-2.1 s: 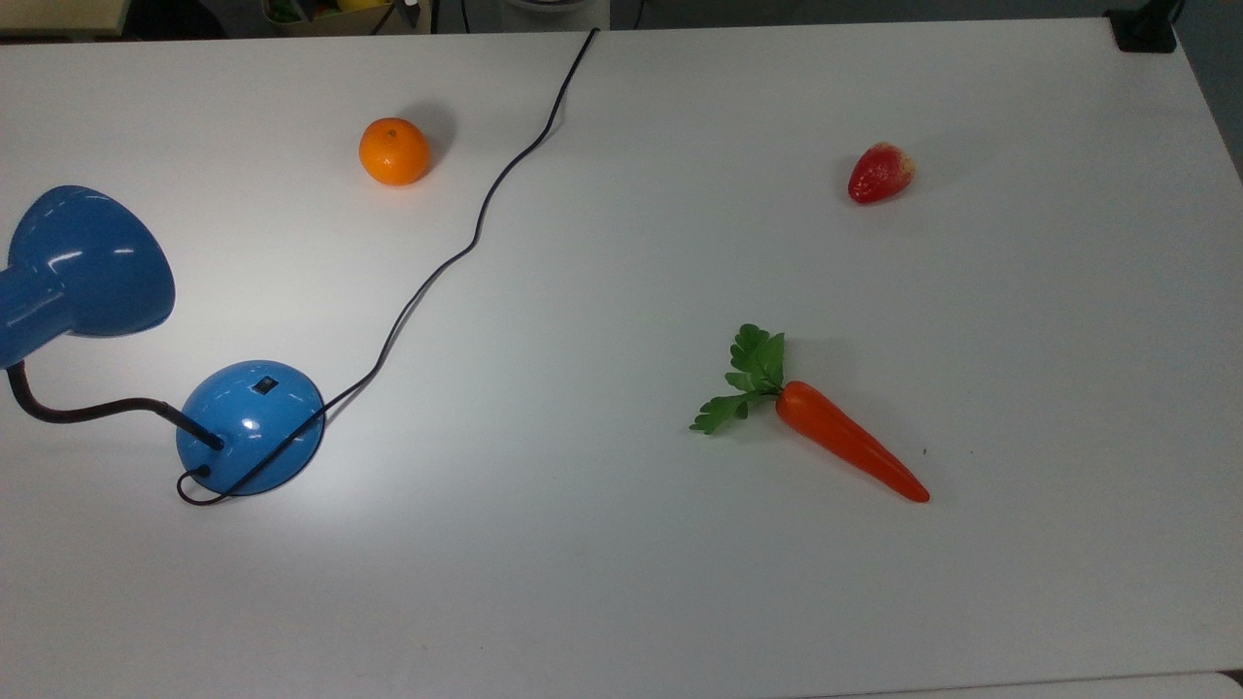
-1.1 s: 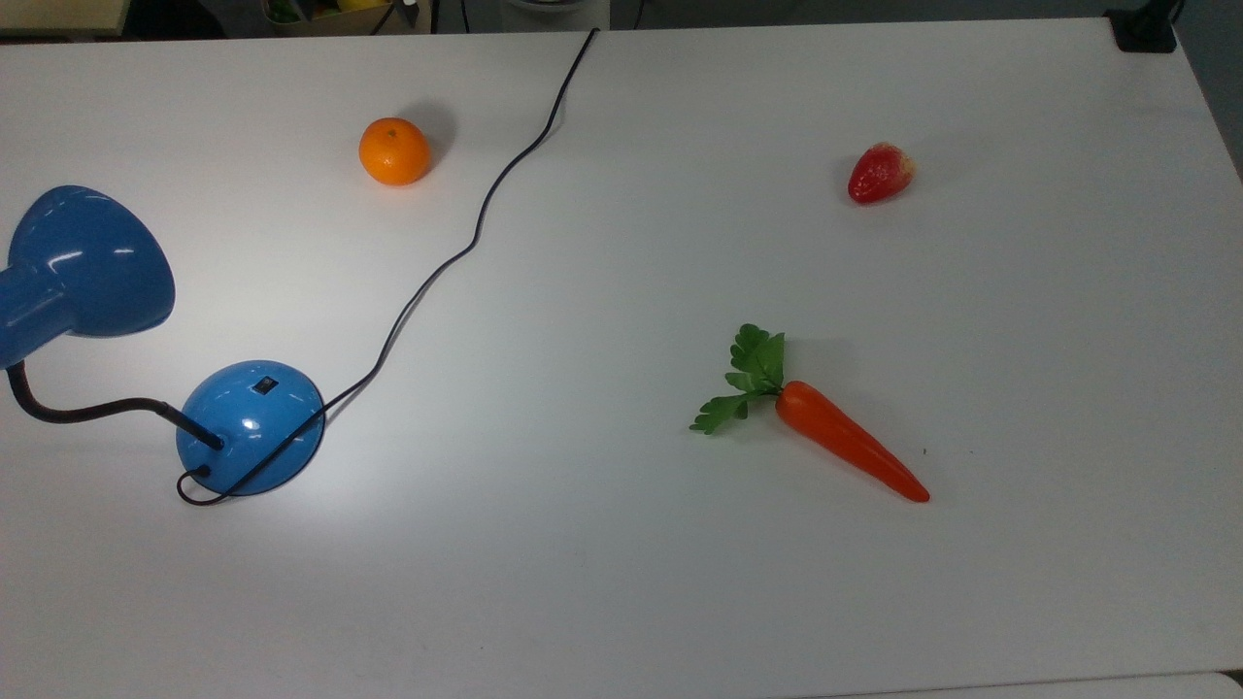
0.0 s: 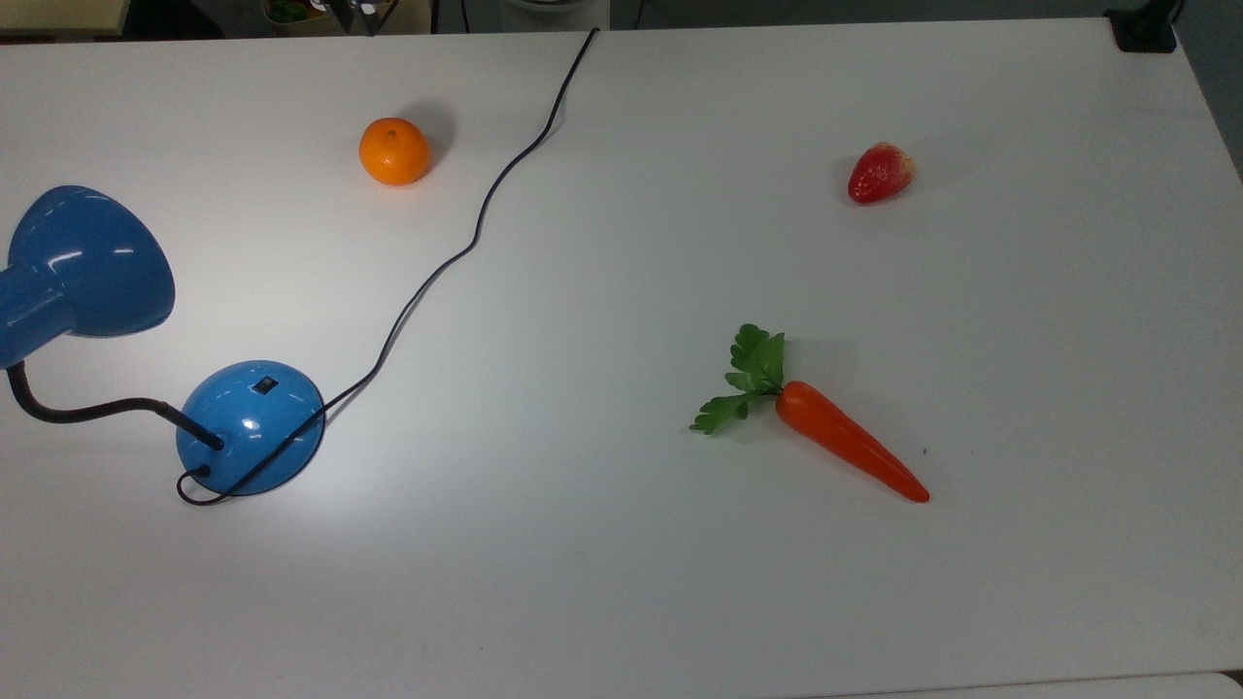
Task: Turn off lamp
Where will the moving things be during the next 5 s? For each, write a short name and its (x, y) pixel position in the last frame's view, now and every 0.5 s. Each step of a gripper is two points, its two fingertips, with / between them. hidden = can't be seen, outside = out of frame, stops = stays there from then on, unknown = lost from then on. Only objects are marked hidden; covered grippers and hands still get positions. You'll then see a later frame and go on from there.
gripper: (347, 27)/(370, 29) (330, 40)/(341, 42) (300, 100)/(310, 103) (268, 172)/(277, 176) (255, 264)/(263, 268) (250, 310)/(256, 314) (260, 369)/(266, 373) (259, 377)/(265, 381) (263, 383)/(269, 386) stops

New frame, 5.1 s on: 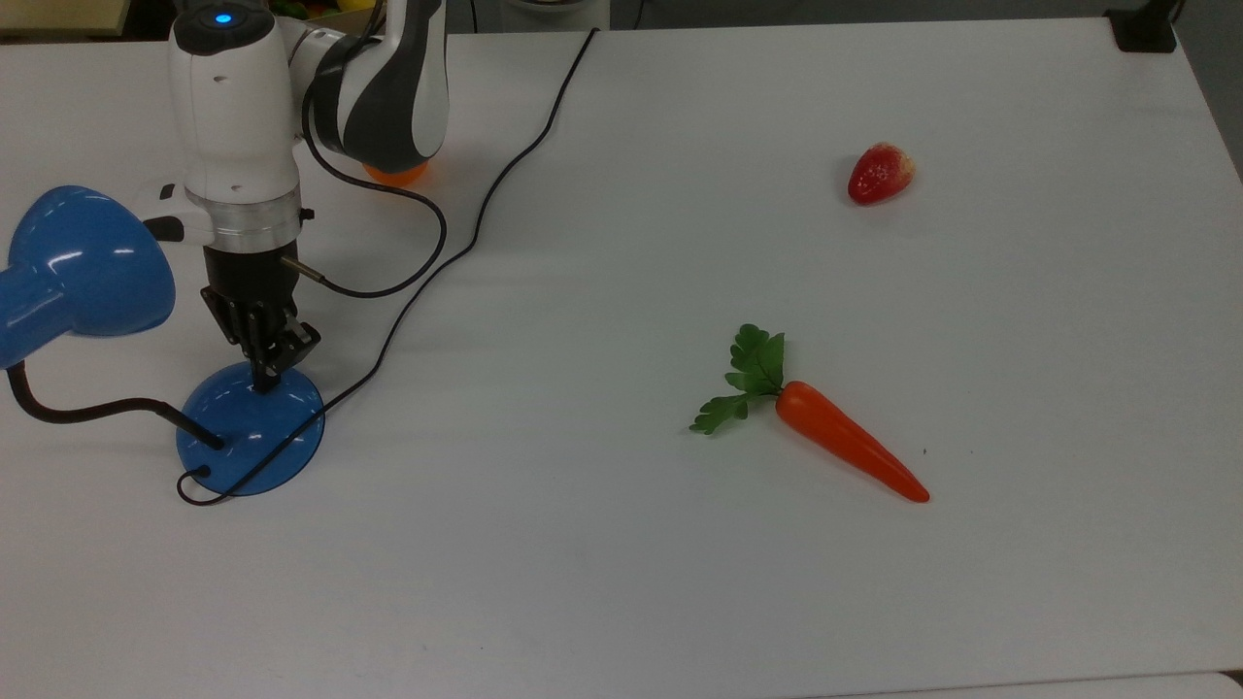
gripper: (268, 384)/(272, 387) (269, 384)/(273, 386) (271, 382)/(275, 384) (277, 374)/(281, 377) (280, 339)/(283, 341) (310, 245)/(318, 248) (320, 133)/(375, 143) (321, 88)/(411, 97) (353, 61)/(447, 66) (338, 59)/(432, 64) (304, 56)/(398, 64)

